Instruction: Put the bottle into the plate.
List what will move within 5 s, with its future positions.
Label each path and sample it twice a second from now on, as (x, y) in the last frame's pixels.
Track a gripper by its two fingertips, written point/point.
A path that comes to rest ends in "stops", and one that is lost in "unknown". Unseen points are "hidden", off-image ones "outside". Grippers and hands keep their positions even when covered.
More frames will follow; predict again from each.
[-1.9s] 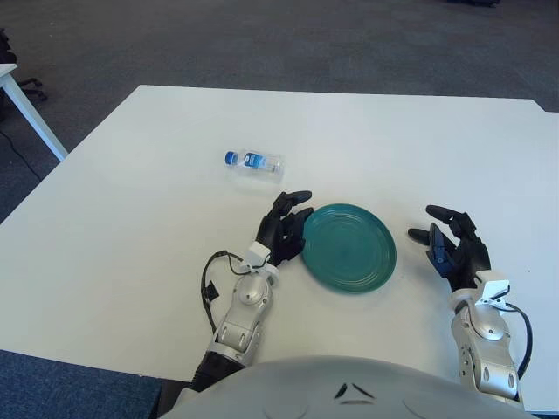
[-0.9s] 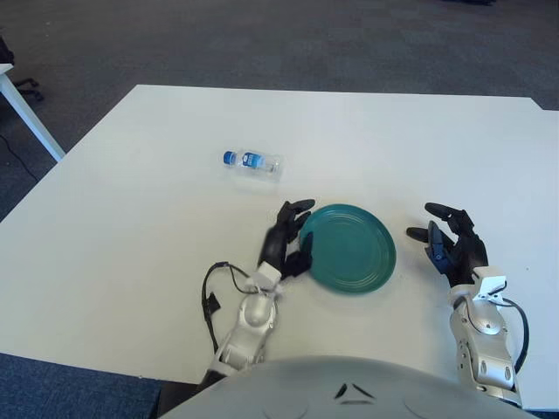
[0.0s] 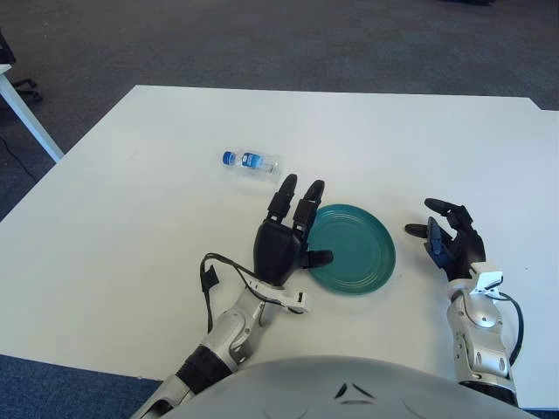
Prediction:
left gripper: (331, 257)/(321, 182) (325, 238)/(316, 167) (320, 220)/(311, 151) (316, 203)/(309, 138) (318, 193)/(316, 131) (318, 184)/(321, 126) (309, 178)/(314, 124) (297, 172)/(301, 121) (285, 169)/(285, 120) (281, 173)/(280, 126) (276, 178)/(275, 133)
right gripper: (431, 218)/(425, 202) (431, 217)/(426, 199) (431, 215)/(426, 197) (431, 214)/(427, 195) (434, 212)/(429, 194) (436, 211)/(431, 193) (439, 208)/(434, 191) (443, 207)/(437, 190) (448, 206)/(441, 189) (451, 206)/(444, 189) (453, 207)/(447, 190)

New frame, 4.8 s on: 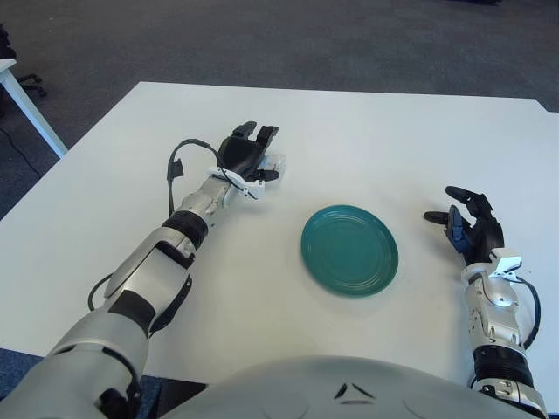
clear plastic bottle with blue cap: (255, 162) (255, 162) (259, 162) (262, 161) (264, 164) (266, 169) (270, 173) (276, 177) (286, 177) (292, 173) (295, 169)
left gripper: (278, 175)/(277, 129) (273, 182)/(271, 139) (274, 185)/(272, 144) (278, 186)/(274, 144) (278, 187)/(275, 147) (278, 188)/(277, 152) (282, 191)/(282, 155) (286, 195)/(288, 159) (292, 196)/(299, 158) (295, 192)/(306, 151) (295, 189)/(309, 147)
right gripper: (453, 206)/(446, 189) (457, 211)/(449, 193) (461, 215)/(451, 197) (464, 221)/(452, 202) (466, 228)/(452, 208) (467, 234)/(451, 212) (468, 233)/(452, 212) (468, 232)/(452, 211) (467, 231)/(451, 210) (465, 231)/(449, 210) (462, 231)/(447, 210)

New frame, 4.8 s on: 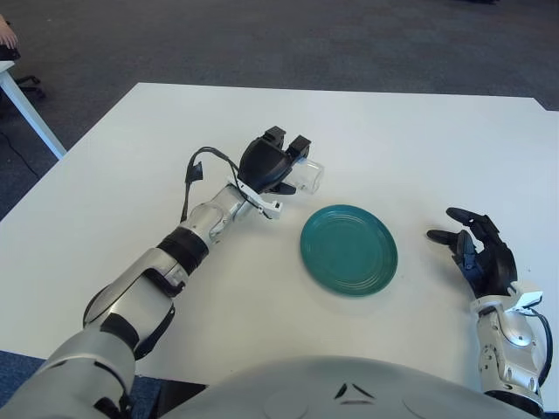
clear plastic bottle with blue cap: (293, 171) (308, 178) (336, 198) (362, 242) (354, 238) (357, 238) (348, 237) (348, 240) (345, 244) stops
left gripper: (295, 190)/(307, 149) (306, 198)/(324, 155) (330, 219)/(354, 172) (351, 261)/(386, 216) (342, 259)/(376, 216) (347, 259)/(379, 215) (342, 258)/(367, 214) (341, 262)/(366, 217) (336, 265)/(363, 223) stops
right gripper: (463, 231)/(447, 210) (461, 230)/(446, 210) (460, 230)/(445, 209) (458, 229)/(445, 209) (454, 228)/(441, 209) (453, 227)/(440, 208) (452, 228)/(439, 208) (448, 229)/(436, 208) (447, 230)/(434, 209) stops

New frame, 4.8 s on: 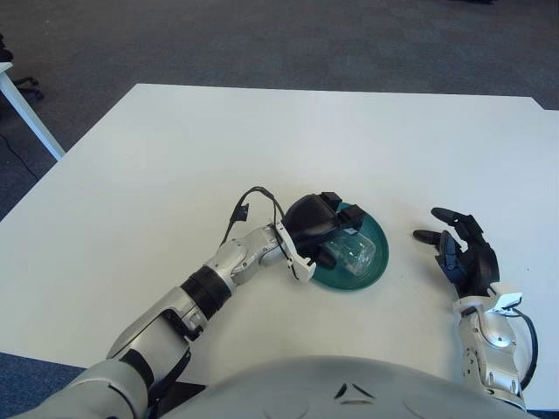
left gripper: (335, 265)/(362, 223) (337, 264)/(362, 220) (338, 262)/(363, 214) (336, 259)/(367, 200) (333, 255)/(369, 188) (332, 232)/(356, 171) (329, 193)/(329, 152) (314, 197)/(309, 172) (304, 203)/(295, 188) (303, 210)/(293, 195) (297, 207)/(290, 193)
right gripper: (445, 231)/(432, 210) (444, 231)/(432, 210) (444, 230)/(431, 210) (443, 230)/(431, 210) (443, 230)/(431, 210) (444, 228)/(431, 208) (445, 223)/(431, 203) (441, 219)/(427, 199) (436, 214)/(423, 194) (431, 208)/(419, 190) (430, 209)/(417, 192)

